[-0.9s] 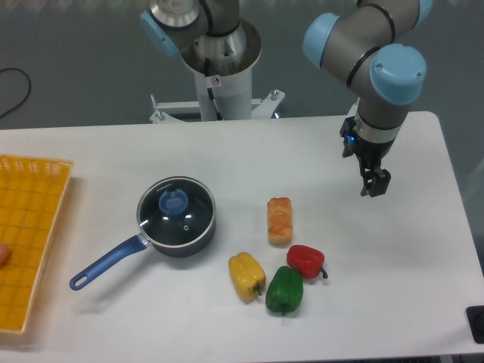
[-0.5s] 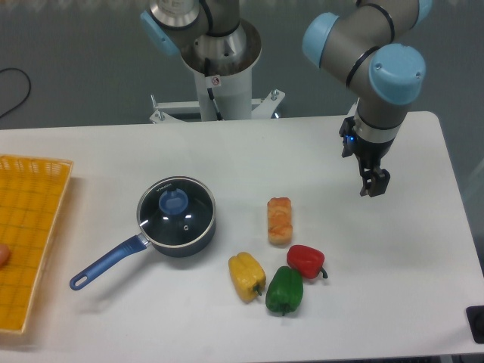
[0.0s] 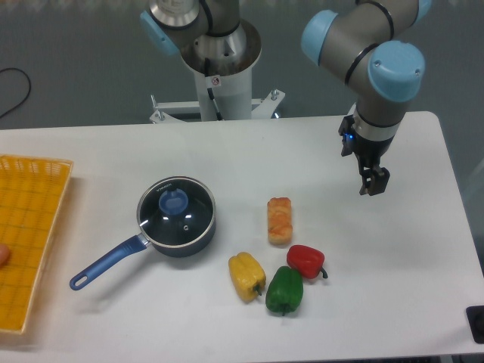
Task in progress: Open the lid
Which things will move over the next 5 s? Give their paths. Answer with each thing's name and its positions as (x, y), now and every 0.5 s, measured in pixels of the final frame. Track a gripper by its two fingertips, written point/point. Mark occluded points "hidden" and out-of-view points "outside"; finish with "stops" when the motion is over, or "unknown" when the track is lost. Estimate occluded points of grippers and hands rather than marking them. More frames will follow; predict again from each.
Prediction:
gripper: (366, 191)/(348, 155) (331, 194)/(313, 159) (274, 194)/(254, 160) (229, 195)/(212, 159) (206, 206)/(192, 170) (192, 214)/(180, 180) (187, 220)/(176, 186) (186, 223)/(175, 188) (184, 225)/(174, 190) stops

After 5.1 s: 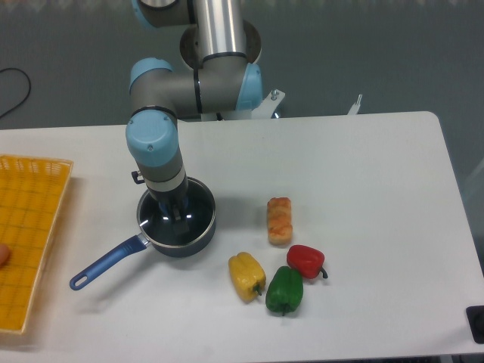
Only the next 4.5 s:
glass lid with blue knob: (176, 211) (176, 211) (176, 211) (177, 212) (178, 213) (180, 213) (184, 214) (223, 216) (275, 207) (302, 199)
gripper: (181, 226)/(172, 193) (180, 225)/(171, 192) (180, 223)/(171, 194) (179, 222)/(172, 196) (180, 220)/(173, 196) (180, 219)/(173, 196) (188, 224)/(180, 201) (229, 224)/(221, 202) (282, 216)/(273, 194) (309, 209)/(300, 188)

